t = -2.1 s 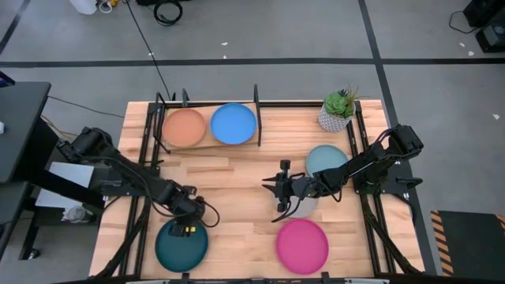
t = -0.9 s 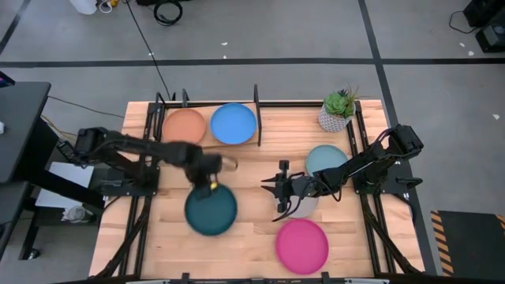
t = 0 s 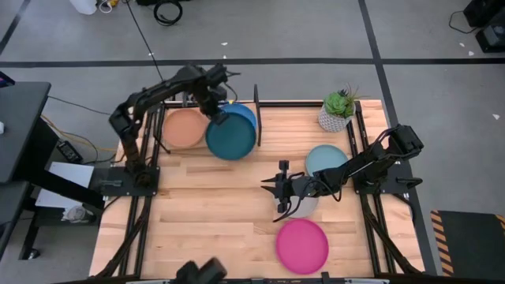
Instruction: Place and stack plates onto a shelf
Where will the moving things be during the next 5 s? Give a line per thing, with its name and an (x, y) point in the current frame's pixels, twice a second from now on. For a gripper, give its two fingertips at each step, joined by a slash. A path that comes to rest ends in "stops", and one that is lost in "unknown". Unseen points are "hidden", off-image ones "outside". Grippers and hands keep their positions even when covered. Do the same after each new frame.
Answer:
dark teal plate: (230, 136) (233, 124) stops
light grey plate: (296, 195) (296, 195) (296, 195) (296, 195) (296, 195) (296, 195) (292, 195) (285, 196) (285, 196) (284, 196) (262, 189)
robot's left gripper: (216, 121)/(216, 121) (215, 111)/(215, 111) (220, 106)/(223, 110) (231, 136)/(231, 143) (253, 168)/(251, 175) (260, 180)/(256, 186) (249, 189)/(245, 195) (255, 194)/(250, 199) (267, 202)/(262, 206) (266, 200)/(262, 203) (244, 206)/(244, 206)
robot's right gripper: (261, 186)/(262, 181) (262, 186)/(262, 182) (263, 186)/(263, 182) (269, 184)/(269, 180) (275, 178)/(276, 174) (296, 188)/(297, 186) stops

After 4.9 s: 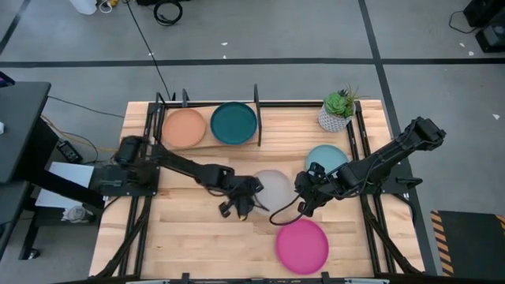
light grey plate: (271, 192) (226, 173) (197, 132) (186, 124) (183, 124) (183, 127) stops
robot's left gripper: (253, 205)/(253, 205) (215, 192)/(215, 192) (198, 151)/(198, 151) (190, 136)/(191, 136) (193, 138)/(193, 139) (194, 142)/(194, 143) (187, 134)/(190, 140) (186, 139)/(189, 144) (206, 144)/(207, 151) (211, 153)/(212, 160) (210, 154)/(211, 161)
robot's right gripper: (295, 191)/(296, 189) (292, 192)/(292, 190) (289, 192)/(290, 190) (287, 191)/(287, 189) (287, 192)/(287, 189) (287, 192)/(287, 189) (287, 192)/(287, 190) (287, 192)/(287, 190) (286, 191)/(286, 189) (301, 182)/(302, 179) (311, 179)/(314, 172)

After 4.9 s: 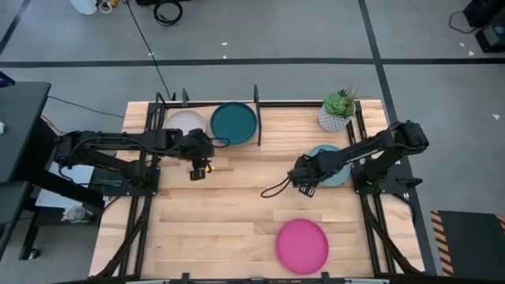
light blue plate: (327, 166) (327, 166) (325, 163) (307, 168) (277, 177) (259, 184) (252, 188) (246, 189) (226, 166) (203, 135) (187, 122)
robot's left gripper: (210, 154)/(210, 161) (210, 154)/(211, 161) (211, 154)/(211, 161) (221, 169)/(219, 176) (235, 181)/(230, 192) (247, 181)/(242, 191) (246, 182)/(243, 191) (241, 192)/(241, 194) (223, 175)/(223, 176) (203, 138)/(204, 139) (189, 128)/(189, 130)
robot's right gripper: (311, 177)/(314, 171) (311, 179)/(315, 173) (312, 179)/(313, 178) (305, 185)/(305, 184) (282, 199)/(282, 199) (273, 206)/(273, 206) (267, 209)/(267, 209) (265, 210)/(264, 208) (273, 190)/(271, 180) stops

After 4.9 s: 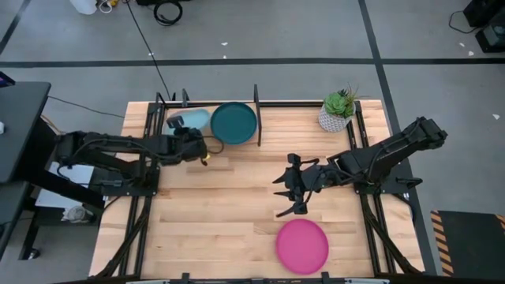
pink plate: (302, 246) (302, 246) (302, 246) (302, 246) (302, 246) (302, 246) (302, 246) (302, 246) (299, 242) (283, 227) (279, 222)
robot's left gripper: (190, 128)/(190, 129) (186, 129)/(187, 131) (186, 134)/(188, 140) (193, 139)/(196, 148) (194, 133)/(197, 140) (202, 131)/(205, 139) (216, 148)/(217, 157) (216, 154)/(217, 162) (229, 185)/(225, 194) (229, 202)/(225, 208) (246, 205)/(243, 210)
robot's right gripper: (274, 193)/(274, 183) (274, 193)/(273, 184) (274, 193)/(273, 183) (275, 194)/(274, 185) (275, 195)/(274, 185) (277, 201)/(276, 191) (290, 223)/(289, 215) (297, 226)/(296, 220) (296, 219)/(295, 218) (279, 205)/(279, 205) (276, 201)/(276, 201)

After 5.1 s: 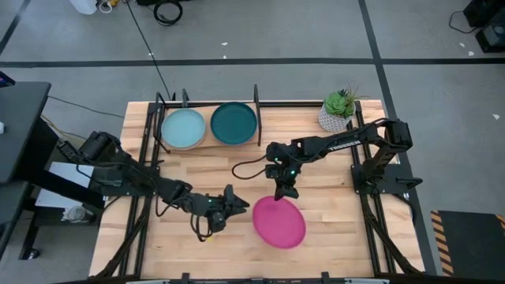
pink plate: (279, 222) (276, 221) (274, 216) (268, 212) (241, 178) (230, 141) (230, 125) stops
robot's left gripper: (249, 206)/(246, 211) (258, 213)/(254, 218) (257, 218)/(255, 219) (252, 222)/(251, 223) (229, 196)/(228, 197) (217, 154)/(216, 156) (224, 135)/(224, 137) (228, 134)/(226, 140) (225, 130)/(227, 138) (229, 127)/(230, 134) (228, 151)/(228, 159)
robot's right gripper: (276, 201)/(276, 201) (274, 200)/(274, 200) (270, 198)/(269, 197) (268, 185)/(268, 180) (287, 172)/(288, 163) (289, 174)/(291, 165) (287, 177)/(289, 168) (287, 178)/(289, 169) (286, 179)/(287, 170) (286, 179)/(288, 170) (278, 184)/(279, 174)

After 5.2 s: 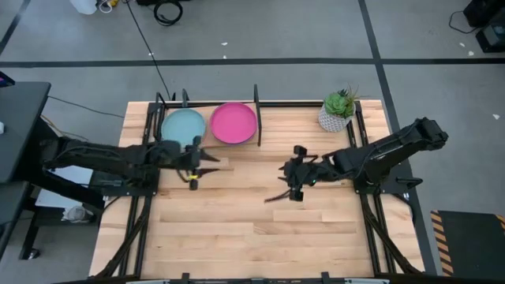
robot's left gripper: (221, 161)/(221, 169) (204, 160)/(204, 168) (200, 165)/(199, 173) (200, 171)/(198, 178) stops
robot's right gripper: (278, 179)/(279, 172) (287, 161)/(288, 157) (299, 156)/(300, 152) (302, 159)/(303, 155) (306, 151)/(306, 148) (308, 145)/(309, 142) stops

